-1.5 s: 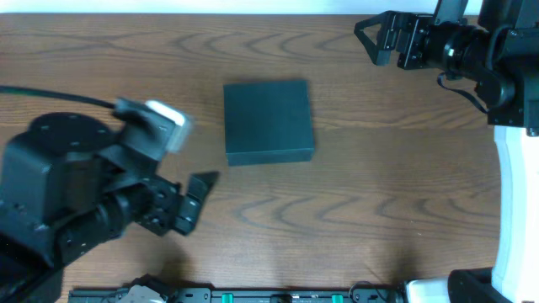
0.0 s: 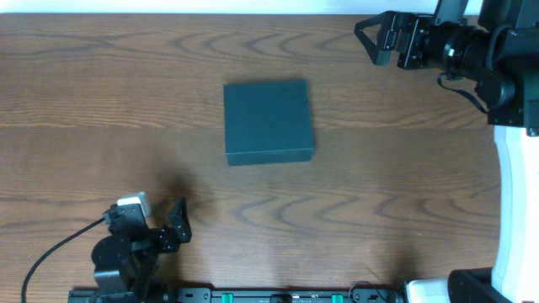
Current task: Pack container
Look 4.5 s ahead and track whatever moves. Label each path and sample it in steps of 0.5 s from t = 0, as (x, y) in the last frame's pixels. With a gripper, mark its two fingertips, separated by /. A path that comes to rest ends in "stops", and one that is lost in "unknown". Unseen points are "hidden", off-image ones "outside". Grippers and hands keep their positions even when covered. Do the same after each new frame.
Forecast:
left gripper: (183, 198)/(140, 200) (193, 202)/(151, 203) (203, 207)/(161, 206) stops
right gripper: (355, 31)/(356, 24) (355, 31)/(356, 24) (355, 31)/(356, 24) (355, 31)/(356, 24) (336, 69)/(370, 26) (333, 147)/(377, 107) (329, 206)/(371, 176) (319, 224)/(354, 193) stops

